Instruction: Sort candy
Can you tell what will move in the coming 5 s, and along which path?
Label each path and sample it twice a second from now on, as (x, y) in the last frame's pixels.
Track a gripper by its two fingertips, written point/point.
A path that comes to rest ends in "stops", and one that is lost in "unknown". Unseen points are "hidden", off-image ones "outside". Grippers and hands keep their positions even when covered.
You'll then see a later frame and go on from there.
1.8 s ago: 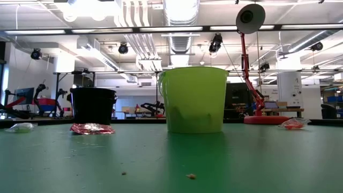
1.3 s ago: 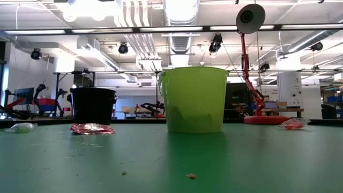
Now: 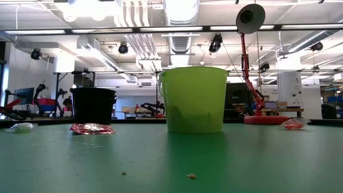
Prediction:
robot's left gripper: outside outside outside outside outside outside outside outside outside outside (10, 1)/outside

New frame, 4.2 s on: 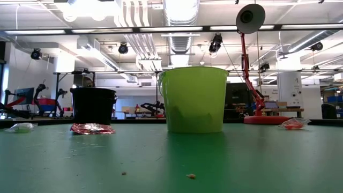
green candy in clear wrapper: (22, 128) (22, 128) (22, 128) (22, 128) (22, 128) (22, 128) (24, 127) (26, 127) (30, 126) (47, 103) hidden
robot's left gripper: outside outside (36, 17)/(42, 13) (27, 60)/(37, 61) (32, 74)/(44, 74) (25, 101)/(41, 102) (13, 116)/(30, 118) (14, 130)/(31, 131) (29, 129)/(32, 129) (47, 117)/(47, 117) (61, 64)/(61, 64)
robot's right gripper: outside outside outside (188, 5)/(190, 8) (188, 27)/(189, 27) (188, 35)/(187, 37) (200, 45)/(198, 47) stops

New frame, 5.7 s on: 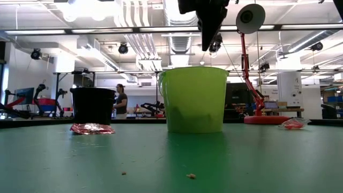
robot's right gripper: (206, 47)/(205, 49) (218, 47)/(219, 49) (234, 38)/(235, 40) (257, 4)/(259, 7) (337, 22)/(339, 23) outside outside outside outside outside outside

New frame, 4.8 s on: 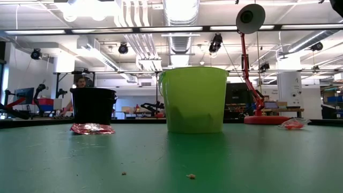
red candy wrapper: hidden hidden hidden hidden hidden hidden hidden hidden hidden (211, 29) (201, 37)
robot's left gripper: outside outside outside outside outside outside outside outside outside (86, 6)/(88, 4) (99, 30)/(102, 29)
robot's right gripper: outside outside outside outside outside outside outside (327, 28)/(327, 28) (237, 24)/(238, 24) (213, 32)/(213, 32) (202, 41)/(202, 41)

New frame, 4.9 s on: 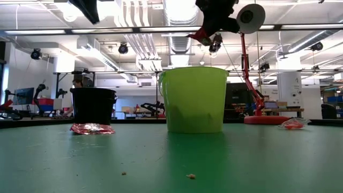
robot's left gripper: (94, 23)/(96, 22) (144, 33)/(147, 26) (179, 36)/(182, 24) (184, 45)/(189, 33) (195, 39)/(198, 26) (197, 33)/(199, 20) (197, 34)/(199, 25) (198, 37)/(199, 32) (198, 34)/(198, 34) (198, 31)/(198, 31) (197, 31)/(197, 31)
robot's right gripper: (202, 39)/(202, 39) (201, 43)/(201, 43) (197, 43)/(197, 43) (201, 46)/(201, 46) (199, 34)/(200, 34) (203, 36)/(203, 36) (204, 36)/(204, 36) (204, 36)/(204, 36) (203, 35)/(203, 35) (201, 33)/(203, 36) (202, 29)/(205, 34)

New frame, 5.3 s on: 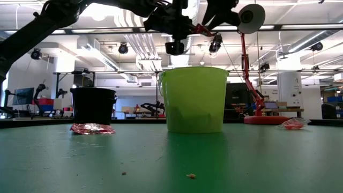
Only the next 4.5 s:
red candy wrapper: (202, 31) (190, 33) (167, 34) (144, 40) (132, 39) (117, 46) (99, 69) hidden hidden hidden
robot's left gripper: (197, 30)/(197, 30) (185, 31)/(185, 31) (161, 35)/(161, 35) (142, 38)/(142, 38) (133, 34)/(133, 34) (114, 39)/(114, 39) (94, 65)/(94, 65) (89, 74)/(90, 73) (91, 63)/(94, 60) (91, 39)/(93, 35)
robot's right gripper: (203, 26)/(207, 31) (206, 21)/(209, 26) (207, 19)/(210, 24) (207, 19)/(210, 24) (208, 19)/(210, 24) (208, 19)/(210, 24) (208, 19)/(211, 23) (209, 19)/(211, 24) (213, 22)/(214, 26) (243, 34)/(246, 37)

